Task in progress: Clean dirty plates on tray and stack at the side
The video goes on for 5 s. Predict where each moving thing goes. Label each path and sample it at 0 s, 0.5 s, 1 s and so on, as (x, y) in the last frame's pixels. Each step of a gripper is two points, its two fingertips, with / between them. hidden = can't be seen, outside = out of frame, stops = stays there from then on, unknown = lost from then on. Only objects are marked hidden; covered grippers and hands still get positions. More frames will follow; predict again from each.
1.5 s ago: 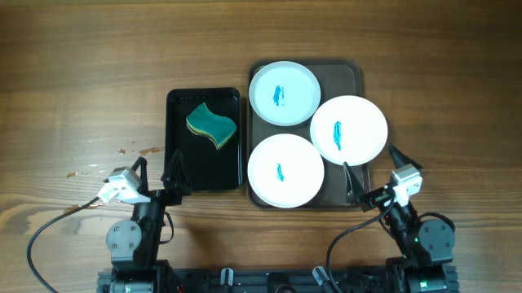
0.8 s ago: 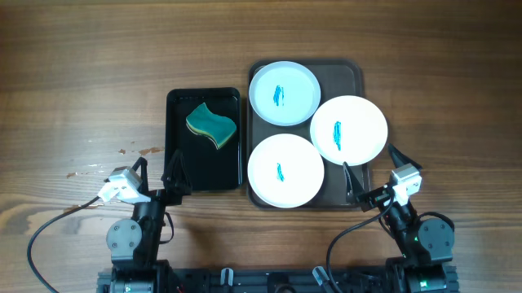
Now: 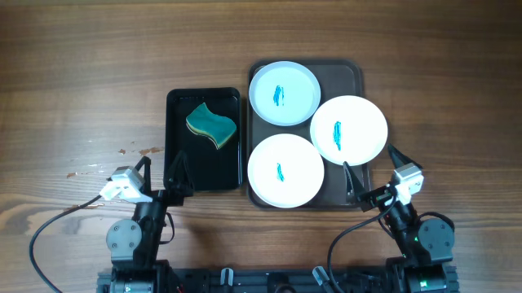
green and yellow sponge: (211, 125) (213, 128) (215, 131) (216, 133) (215, 141) (213, 144) (212, 152) (206, 141) (209, 144) (210, 159) (211, 163)
robot's left gripper: (148, 157)/(181, 153) (122, 137)/(161, 124) (160, 150)/(181, 133) (209, 122)/(215, 117) (201, 134)/(217, 125) (207, 138)/(214, 136) (209, 147)/(213, 145) (202, 129)/(202, 129) (207, 130)/(207, 130) (198, 156)/(220, 151) (213, 156)/(213, 156)
robot's right gripper: (346, 162)/(387, 145) (360, 131)/(405, 111) (321, 132)/(355, 132) (315, 133)/(342, 134) (326, 132)/(352, 138) (329, 114)/(359, 117) (329, 146)/(361, 150) (317, 179)/(332, 180) (321, 171)/(322, 171) stops

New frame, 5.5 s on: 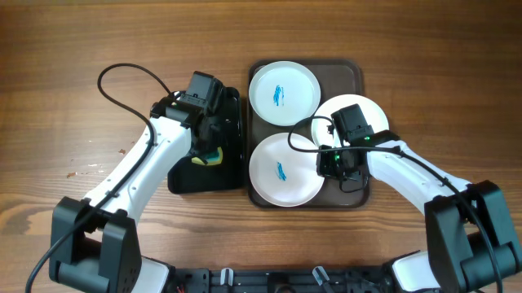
green and yellow sponge: (207, 151) (283, 167) (282, 166) (295, 167) (265, 162) (268, 161) (279, 160) (304, 155) (271, 151) (290, 150) (284, 147)
white plate with small blue stain: (287, 169) (287, 169) (289, 167) (290, 166) (285, 164) (287, 162) (290, 160) stops
white plate with long blue stain: (350, 129) (350, 129) (353, 127) (354, 126) (355, 126) (358, 125) (361, 123) stops
robot's left gripper: (208, 144)/(208, 144) (285, 162)/(286, 162) (267, 168)/(268, 168) (302, 167)/(302, 167) (271, 150)/(271, 150) (312, 163)/(312, 163) (269, 153)/(269, 153) (310, 154)/(310, 154) (267, 144)/(267, 144) (315, 143)/(315, 143) (267, 141)/(267, 141)

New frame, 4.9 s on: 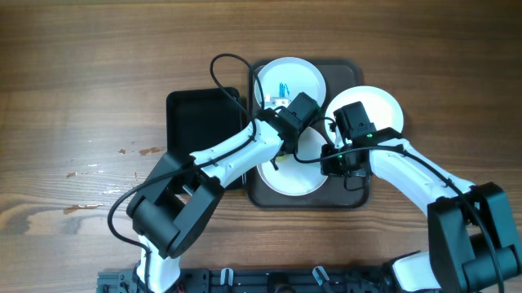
green and yellow sponge: (285, 146) (278, 147) (281, 153) (219, 163) (193, 162) (193, 159) (193, 159) hidden hidden (193, 159) (193, 159)
white plate with small blue stain: (293, 160) (292, 160) (292, 166) (291, 162) (274, 130) (233, 103) (215, 103) (221, 107) (220, 104) (273, 71) (400, 94)
robot's left gripper: (273, 141)/(273, 141) (277, 141)/(278, 141) (283, 152)/(283, 152) (191, 153)/(192, 153) (157, 142)/(189, 122) (114, 160)/(146, 126) stops
robot's right gripper: (329, 169)/(329, 169) (328, 171)/(328, 171) (329, 170)/(329, 170) (323, 164)/(324, 164) (325, 116)/(325, 116) (263, 93)/(263, 93) (245, 88)/(245, 88) (240, 94)/(241, 93) (239, 91)/(239, 91) (281, 81)/(281, 81) (501, 113)/(501, 113)

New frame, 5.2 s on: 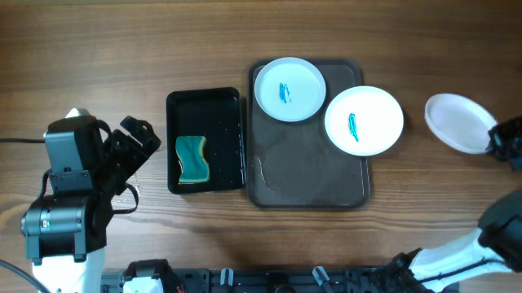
green and yellow sponge: (193, 159) (193, 159) (193, 159) (193, 159) (193, 159) (193, 160) (194, 160) (237, 149) (289, 149) (290, 161) (291, 170)
white plate with small blue stain: (461, 123) (422, 131) (416, 133) stops
white plate with long blue stain: (364, 120) (364, 120) (364, 120) (361, 119) (312, 154) (302, 165) (302, 165) (301, 165) (301, 165) stops
robot's left gripper: (115, 159)/(147, 126) (115, 159)/(147, 126) (115, 159)/(147, 126) (115, 159)/(147, 126) (118, 156)/(149, 123) (183, 165)/(199, 156) (195, 158)/(196, 157) (202, 140)/(202, 140) (295, 153)/(295, 153) (297, 151)/(297, 151) (296, 159)/(296, 159)
robot's right gripper: (490, 150)/(490, 150) (446, 156)/(449, 158) (410, 106)/(425, 115) (396, 128)/(396, 128) (340, 169)/(340, 169) (344, 150)/(353, 152) (345, 162)/(354, 163) (335, 164)/(336, 164) stops

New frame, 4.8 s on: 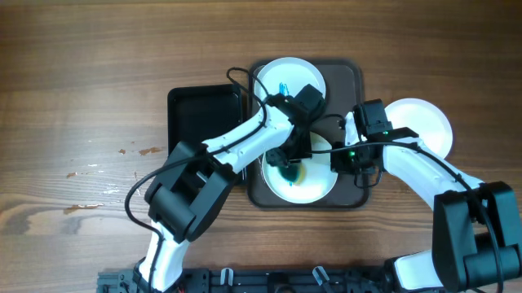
green and yellow sponge: (292, 168) (290, 173) (299, 167) (294, 165) (288, 165) (293, 162) (297, 159) (285, 175) (284, 181) (292, 171) (289, 172)
robot's left gripper: (295, 163)/(296, 163) (293, 170)/(293, 170) (284, 156)/(284, 156) (285, 177)/(285, 177) (300, 142)/(300, 142) (288, 163)/(288, 163) (290, 153)/(291, 153) (287, 174)/(288, 174) (292, 159)/(292, 159) (276, 185)/(276, 185) (300, 158)/(300, 158)

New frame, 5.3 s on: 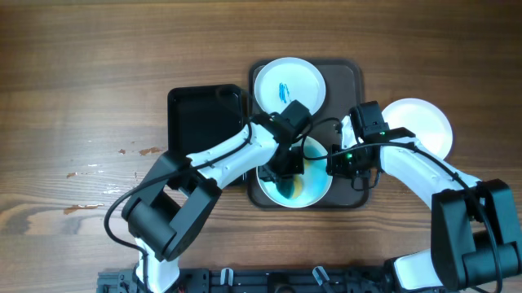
green and yellow sponge: (288, 181) (300, 156) (281, 185) (295, 158) (295, 144) (288, 171) (265, 173) (237, 167) (209, 160) (203, 159) (203, 159)
white plate with long blue stain: (294, 171) (294, 170) (294, 171) (296, 164) (296, 166) (297, 170) (297, 158) (296, 142) (295, 125) (235, 104) (214, 98)
robot's left gripper: (291, 180)/(291, 180) (298, 155)/(298, 155) (281, 187)/(281, 187) (300, 151)/(300, 151) (295, 130)/(295, 130) (291, 169)/(292, 169) (276, 178)/(276, 178) (204, 163)/(204, 163) (157, 149)/(178, 133) (118, 164)/(149, 129) (118, 165)/(148, 130)
robot's right gripper: (330, 170)/(330, 170) (329, 170)/(330, 170) (329, 170)/(329, 170) (331, 169)/(332, 169) (331, 169)/(332, 169) (332, 170)/(332, 170) (332, 170)/(332, 170) (331, 166)/(332, 166) (344, 130)/(344, 130) (262, 89)/(262, 89) (248, 87)/(248, 86)

